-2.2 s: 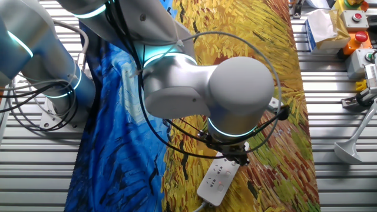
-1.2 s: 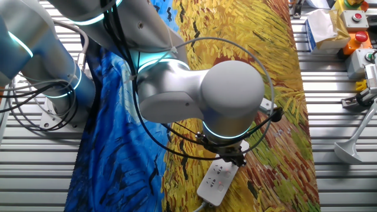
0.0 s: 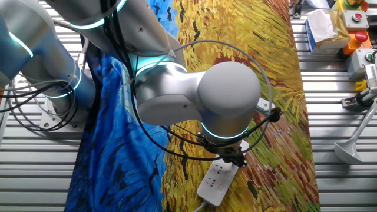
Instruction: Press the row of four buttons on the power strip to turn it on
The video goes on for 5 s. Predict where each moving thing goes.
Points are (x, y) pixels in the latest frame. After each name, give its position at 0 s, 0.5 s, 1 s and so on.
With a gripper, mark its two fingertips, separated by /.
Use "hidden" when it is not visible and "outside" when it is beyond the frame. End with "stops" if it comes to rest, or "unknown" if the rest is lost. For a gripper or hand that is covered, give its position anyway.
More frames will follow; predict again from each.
robot gripper: (225, 167)/(229, 170) (226, 167)/(229, 169) (226, 167)/(230, 170) (226, 168)/(230, 170) (226, 168)/(230, 170) (226, 168)/(230, 170) (226, 168)/(229, 171) (227, 167)/(230, 169) (223, 161)/(226, 163) (223, 159)/(226, 161) (228, 154)/(231, 157)

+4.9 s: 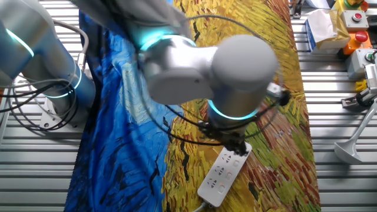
robot gripper: (227, 154)/(231, 157) (230, 155)/(234, 157) (233, 155)/(236, 157) stops

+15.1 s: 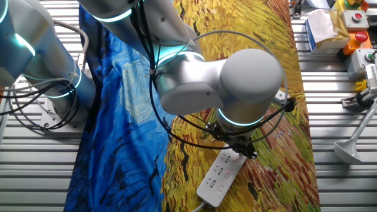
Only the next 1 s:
robot gripper: (233, 157)/(236, 159) (230, 153)/(234, 155) (229, 150)/(232, 153)

